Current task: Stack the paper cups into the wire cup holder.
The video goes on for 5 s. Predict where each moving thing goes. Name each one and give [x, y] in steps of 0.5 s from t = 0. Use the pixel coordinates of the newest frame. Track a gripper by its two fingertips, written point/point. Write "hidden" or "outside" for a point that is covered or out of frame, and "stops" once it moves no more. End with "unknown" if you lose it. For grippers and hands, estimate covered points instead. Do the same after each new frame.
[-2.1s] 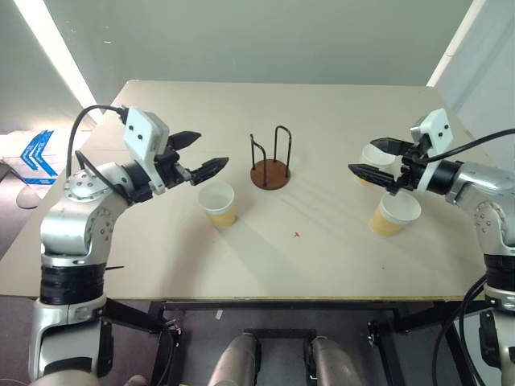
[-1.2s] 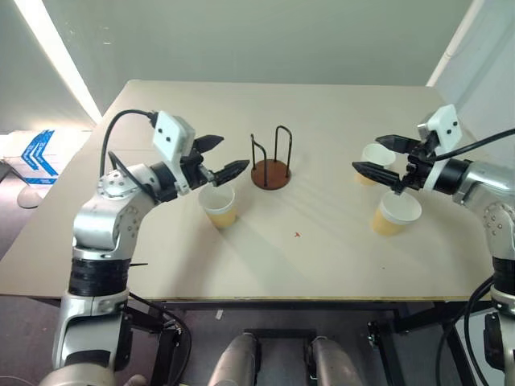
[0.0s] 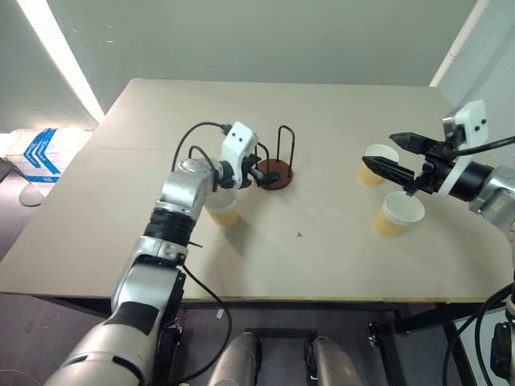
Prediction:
wire cup holder with wooden base: [271, 163] [276, 163] [293, 186] [309, 212] [314, 228] [313, 228] stops
yellow and white paper cup: [381, 165] [381, 165] [381, 165] [381, 165] [381, 165] [381, 165] [380, 165] [377, 164] [377, 164] [375, 156] [366, 118]
left gripper: [262, 158]/[282, 175] [282, 150]/[298, 163] [303, 179]/[308, 185] [319, 210]/[320, 214] [317, 229]/[315, 240] [301, 221]/[297, 257] [279, 204]/[275, 240] [259, 155]/[270, 190] [252, 147]/[266, 182] [250, 149]/[264, 183] [243, 154]/[257, 187]
right gripper: [389, 136]/[362, 158] [390, 138]/[363, 159] [395, 152]/[372, 180] [400, 166]/[380, 202] [401, 170]/[381, 205] [402, 166]/[381, 201] [405, 149]/[384, 185] [389, 136]/[373, 170] [377, 144]/[368, 173] [367, 154]/[363, 169] [365, 125]/[358, 136]

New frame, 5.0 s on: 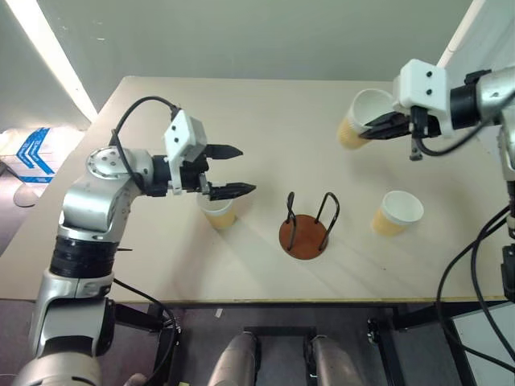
yellow and white paper cup: [366, 118] [339, 157] [318, 193] [305, 216] [305, 216] [305, 216] [305, 216] [305, 216] [308, 217] [312, 218] [314, 220]
yellow and white paper cup: [219, 204] [219, 204] [219, 204] [219, 204] [219, 204] [218, 204] [216, 202] [224, 188] [260, 175] [297, 162] [315, 179]
left gripper: [243, 154]/[257, 187] [246, 154]/[257, 188] [249, 152]/[259, 188] [249, 155]/[257, 193] [231, 172]/[236, 213] [215, 186]/[220, 223] [221, 196]/[225, 220] [229, 200]/[232, 203] [261, 185]/[264, 192] [293, 170]/[297, 180] [309, 185]/[312, 196]
right gripper: [365, 125]/[358, 136] [340, 157]/[341, 173] [323, 182]/[332, 204] [316, 182]/[328, 220] [340, 141]/[337, 187] [339, 144]/[334, 189] [340, 144]/[334, 190] [355, 138]/[344, 183] [364, 153]/[351, 198] [372, 168]/[358, 213] [380, 173]/[364, 219]

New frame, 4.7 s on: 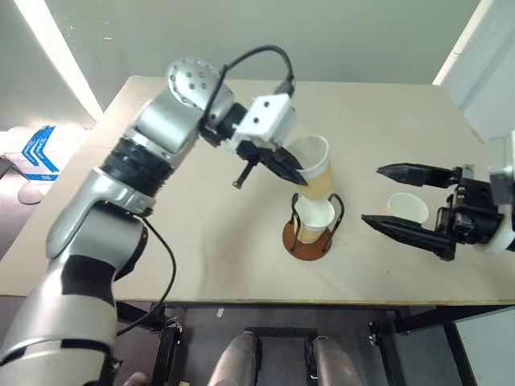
yellow and white paper cup: [311, 166] [318, 187] [321, 205] [319, 214] [316, 216] [316, 216] [312, 214] stops
yellow and white paper cup: [405, 217] [405, 217] [405, 217] [405, 217] [405, 217] [405, 217] [406, 214] [386, 170] [336, 179] [321, 191] [317, 200]
left gripper: [305, 173]/[308, 185] [312, 192]/[315, 203] [327, 191]/[309, 217] [328, 160]/[309, 201] [304, 131]/[304, 174] [272, 142]/[281, 180] [269, 148]/[279, 186] [257, 158]/[264, 194] [259, 165]/[264, 201] [259, 163]/[266, 199] [257, 159]/[266, 194]
right gripper: [377, 170]/[361, 217] [382, 175]/[365, 221] [387, 177]/[369, 221] [401, 181]/[382, 221] [422, 191]/[403, 227] [408, 204]/[403, 239] [409, 217]/[402, 229] [395, 180]/[385, 192] [346, 190]/[341, 201] [342, 175]/[335, 195] [352, 151]/[341, 182]

